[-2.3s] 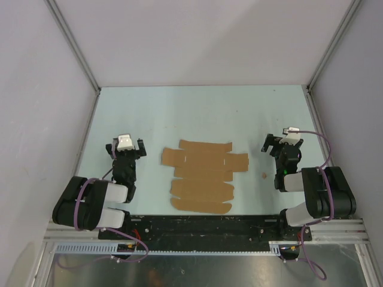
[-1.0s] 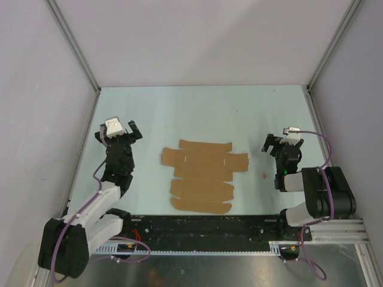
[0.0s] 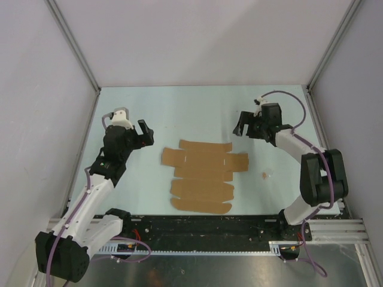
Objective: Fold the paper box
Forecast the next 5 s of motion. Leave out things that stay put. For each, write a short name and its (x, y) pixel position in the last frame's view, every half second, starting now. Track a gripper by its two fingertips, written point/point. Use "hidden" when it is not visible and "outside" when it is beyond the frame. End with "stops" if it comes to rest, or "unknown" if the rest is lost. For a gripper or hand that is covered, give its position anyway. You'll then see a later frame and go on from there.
robot's left gripper: (133, 134)/(152, 131) (144, 140)/(163, 138) (144, 141)/(163, 139) (144, 141)/(163, 140) (150, 139)/(168, 138) (161, 132)/(177, 134) (163, 131)/(175, 132) (168, 133)/(179, 138) (170, 138)/(181, 144) (172, 148)/(183, 153) (188, 171)/(196, 175)
robot's right gripper: (235, 132)/(250, 134) (226, 143)/(235, 145) (226, 146)/(228, 147) (227, 144)/(227, 144) (228, 138)/(228, 138) (227, 137)/(227, 137) (226, 139)/(226, 139) (225, 138)/(225, 138) (229, 139)/(229, 139) (233, 142)/(244, 144) (232, 135)/(242, 136)

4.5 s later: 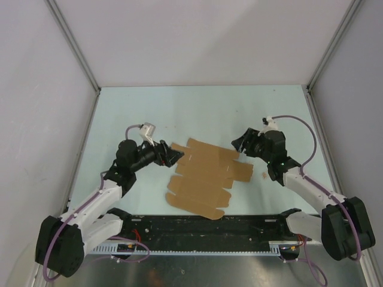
brown cardboard box blank: (205, 177) (205, 177) (205, 177) (205, 177) (205, 177) (205, 177) (206, 180) (203, 178) (200, 176) (199, 174) (199, 172)
robot's left gripper: (172, 148)/(183, 153) (188, 171)/(196, 175) (189, 190)/(190, 190) (189, 191)/(190, 191) (189, 190)/(190, 190) (188, 189)/(188, 189) (177, 173)/(191, 175) (159, 138)/(176, 140) (165, 139)/(179, 143) (171, 145)/(178, 148) (175, 143)/(175, 144)
robot's right gripper: (233, 142)/(243, 144) (232, 135)/(242, 136) (228, 135)/(237, 135) (233, 146)/(241, 146) (233, 150)/(239, 151) (233, 152)/(235, 152) (232, 151)/(232, 151) (229, 149)/(229, 149) (225, 145)/(225, 145) stops

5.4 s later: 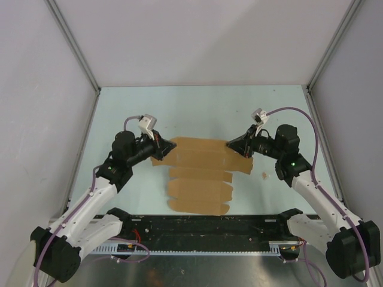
robot's left gripper: (176, 144)/(176, 144) (176, 145)/(176, 145) (181, 145)/(181, 145) (182, 147)/(182, 147) (183, 147)/(183, 147) (182, 147)/(182, 147) (181, 146)/(181, 146) (173, 132)/(182, 144) (157, 119)/(171, 128) (166, 125)/(166, 125) (169, 130)/(177, 138)
robot's right gripper: (227, 143)/(227, 143) (227, 138)/(234, 130) (216, 137)/(224, 121) (214, 143)/(219, 127) (212, 149)/(216, 133) (213, 152)/(215, 140) (213, 147)/(213, 146) (213, 147)/(213, 147) (214, 151)/(214, 151) (213, 156)/(213, 156) (214, 156)/(214, 156)

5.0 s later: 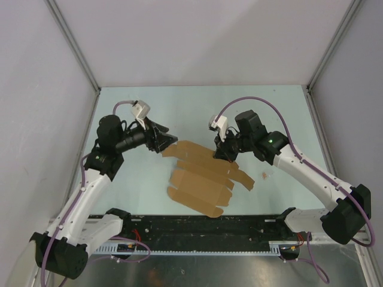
brown cardboard box blank: (203, 177) (204, 178) (204, 179) (204, 180) (202, 181) (200, 182) (199, 181) (199, 182) (197, 182) (192, 181) (189, 180)
robot's left gripper: (169, 130)/(177, 137) (174, 137)/(182, 147) (182, 145)/(187, 152) (184, 149)/(185, 150) (185, 148)/(185, 149) (183, 150)/(183, 150) (181, 149)/(184, 149) (180, 151)/(182, 151) (179, 154)/(181, 153) (177, 150)/(179, 150) (177, 148)/(177, 148)
robot's right gripper: (214, 156)/(214, 156) (214, 158)/(214, 158) (213, 160)/(213, 160) (212, 161)/(212, 161) (210, 162)/(210, 162) (209, 161)/(209, 161) (208, 160)/(208, 160) (207, 161)/(207, 161) (206, 162)/(206, 162) (201, 161)/(201, 161) (197, 160)/(197, 160)

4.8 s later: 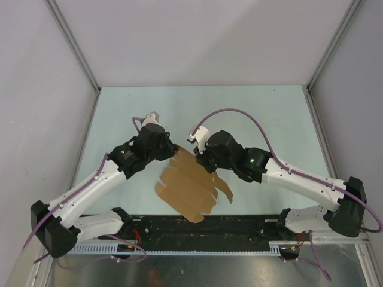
brown cardboard box blank: (189, 181) (188, 179) (187, 178) (188, 177) (198, 174) (205, 177) stops
robot's left gripper: (177, 149)/(177, 149) (177, 146)/(178, 146) (177, 146)/(178, 146) (172, 147)/(180, 144) (158, 152)/(169, 150) (169, 154)/(181, 160) (174, 153)/(187, 163) (179, 158)/(189, 170) (177, 163)/(186, 174) (180, 165)/(185, 171) (182, 167)/(184, 169)
robot's right gripper: (198, 161)/(198, 161) (194, 162)/(194, 162) (194, 161)/(194, 161) (194, 161)/(194, 161) (205, 154)/(205, 154) (216, 153)/(216, 153) (216, 162)/(216, 162) stops

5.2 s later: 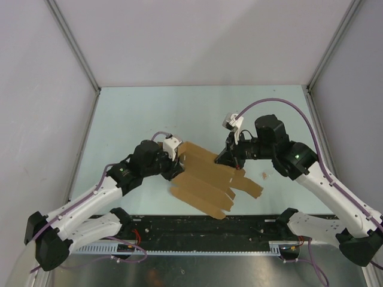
brown cardboard box blank: (206, 178) (202, 176) (197, 174) (196, 174) (194, 172) (193, 171) (190, 168) (190, 166) (191, 163) (197, 168) (209, 179)
robot's left gripper: (182, 168)/(184, 169) (182, 164)/(183, 165) (180, 161)/(183, 162) (181, 162)/(183, 162) (181, 161)/(184, 161) (181, 161)/(182, 161) (180, 157)/(181, 157) (181, 155)/(182, 155) (179, 155)/(185, 152) (169, 158)/(179, 158) (153, 145)/(168, 146)
robot's right gripper: (215, 160)/(215, 160) (209, 158)/(209, 158) (206, 156)/(206, 156) (205, 156)/(205, 156) (204, 157)/(204, 157) (202, 156)/(202, 156) (196, 157)/(196, 157) (195, 156)/(195, 156) (195, 155)/(195, 155) (214, 144)/(214, 144) (217, 154)/(217, 154)

